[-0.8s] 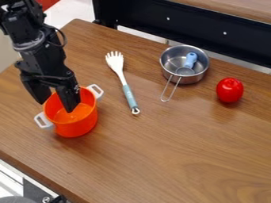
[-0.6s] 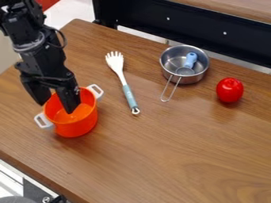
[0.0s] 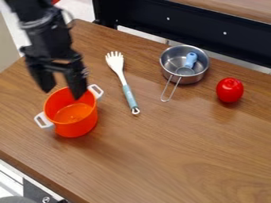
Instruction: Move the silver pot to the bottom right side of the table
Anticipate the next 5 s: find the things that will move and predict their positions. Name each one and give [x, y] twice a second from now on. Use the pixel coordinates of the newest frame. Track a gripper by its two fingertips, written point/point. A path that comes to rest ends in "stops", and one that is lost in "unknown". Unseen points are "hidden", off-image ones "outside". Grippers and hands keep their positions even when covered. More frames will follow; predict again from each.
silver pot with wire handle: [184, 66] [184, 66] [184, 66] [184, 66] [184, 66] [184, 66] [184, 66] [182, 66] [180, 66] [180, 62] [181, 53]
grey scoop with blue handle: [188, 65] [188, 65] [188, 65] [188, 65] [188, 65] [188, 65] [188, 65] [186, 64] [184, 64] [183, 59] [183, 49]
black robot gripper: [47, 92]/[77, 99] [90, 77]/[124, 80] [131, 64]/[165, 64] [152, 56]/[185, 49] [150, 61]/[181, 53] [146, 68]/[175, 61] [141, 75]/[169, 69] [147, 74]/[166, 69] [154, 74]/[163, 70] [154, 69]/[161, 65] [150, 61]/[158, 56]

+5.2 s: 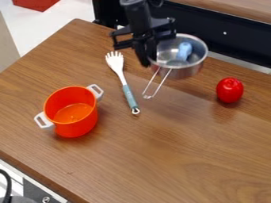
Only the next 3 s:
silver pot with wire handle: [176, 58] [170, 102] [164, 137] [164, 140] [164, 142] stops
grey scoop with blue handle: [181, 56] [176, 104] [168, 139] [168, 142] [167, 145] [167, 148] [167, 149]
black robot gripper: [145, 66]/[153, 62] [137, 105]/[146, 107] [132, 129]/[139, 133] [131, 127]/[143, 133] [129, 125]/[147, 132] [128, 119]/[152, 127] [124, 96]/[157, 103]

